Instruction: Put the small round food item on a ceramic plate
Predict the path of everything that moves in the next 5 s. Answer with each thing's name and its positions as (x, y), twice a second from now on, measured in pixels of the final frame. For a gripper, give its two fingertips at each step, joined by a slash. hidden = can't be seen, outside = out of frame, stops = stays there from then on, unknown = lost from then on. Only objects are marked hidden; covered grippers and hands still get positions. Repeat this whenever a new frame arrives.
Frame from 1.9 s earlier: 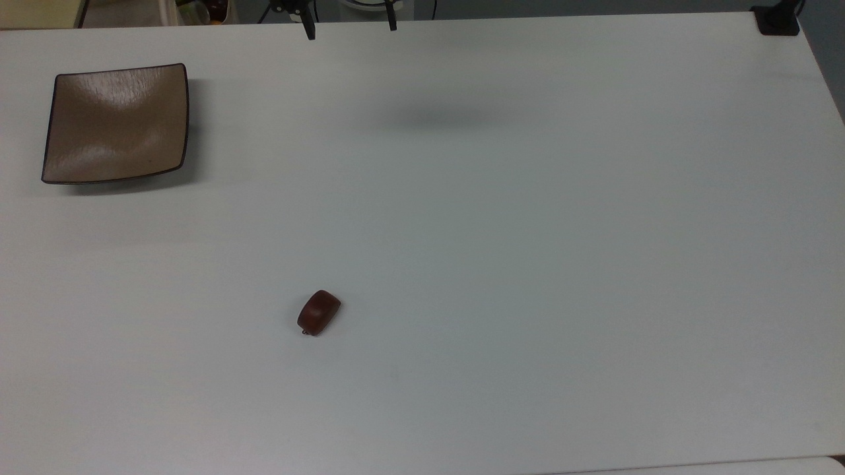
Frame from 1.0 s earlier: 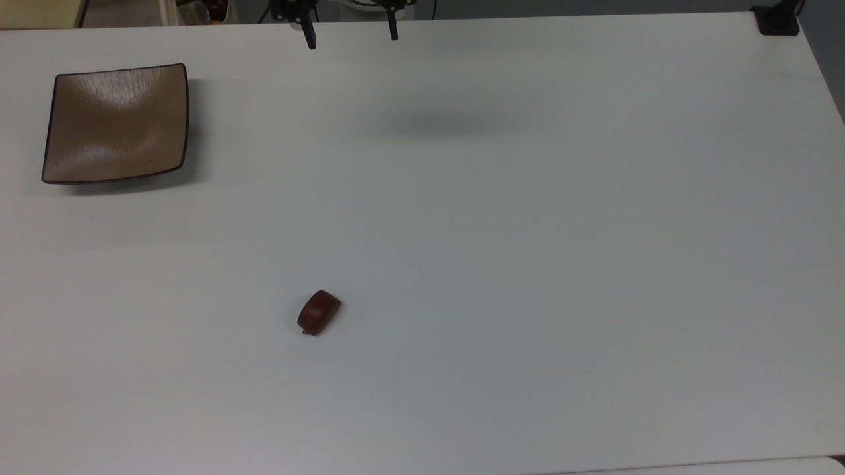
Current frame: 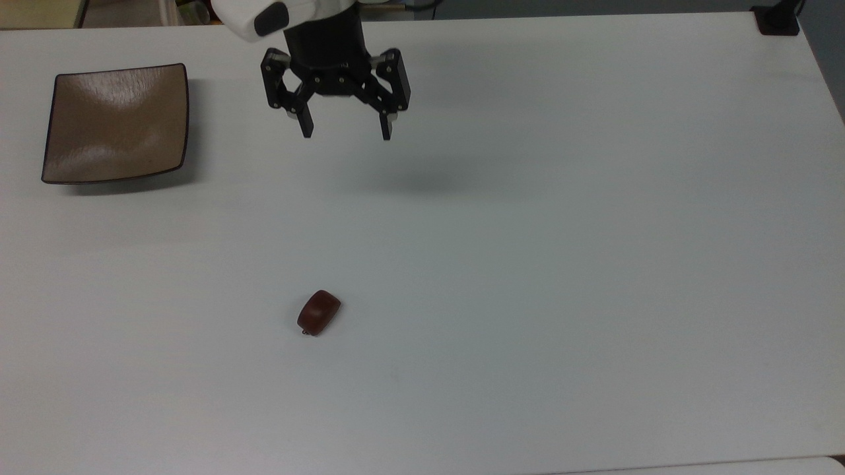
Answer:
small reddish-brown sausage: (318, 313) (318, 313) (318, 313) (318, 313) (318, 313) (318, 313) (318, 313) (316, 313) (307, 312) (282, 296) (258, 242)
gripper: (312, 134)/(384, 136) (311, 187)/(377, 206) (295, 243)/(353, 270) (287, 271)/(339, 304) (293, 284)/(343, 319) (296, 299)/(344, 333) (294, 298)/(342, 330) (301, 304)/(336, 328) (306, 312)/(323, 324) (277, 299)/(290, 308) (258, 244)/(273, 253)

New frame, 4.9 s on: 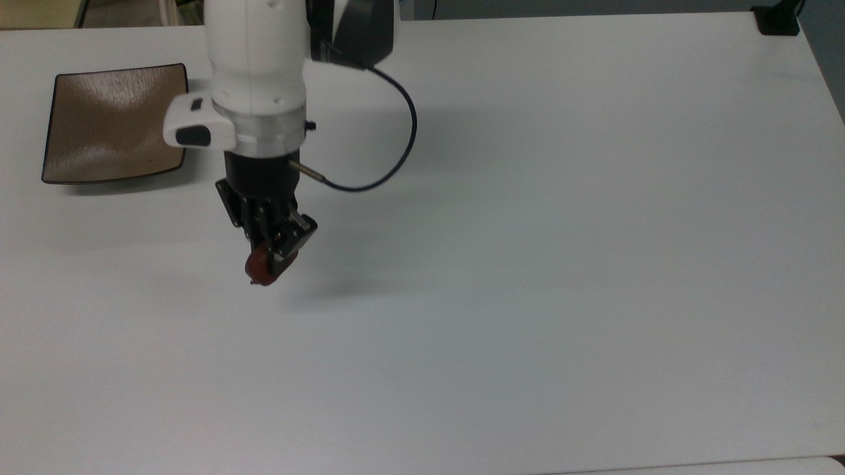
small reddish-brown sausage: (263, 261) (245, 184) (204, 133) (150, 116) (125, 114) (116, 124) (124, 133) stops
gripper: (261, 262)/(275, 271) (245, 173)/(263, 179) (201, 133)/(222, 133) (135, 117)/(155, 113) (124, 117)/(142, 113) (108, 127)/(126, 125) (118, 137)/(135, 135) (105, 137)/(146, 132) (83, 95)/(149, 92) (152, 26)/(224, 27) (309, 19)/(384, 13)

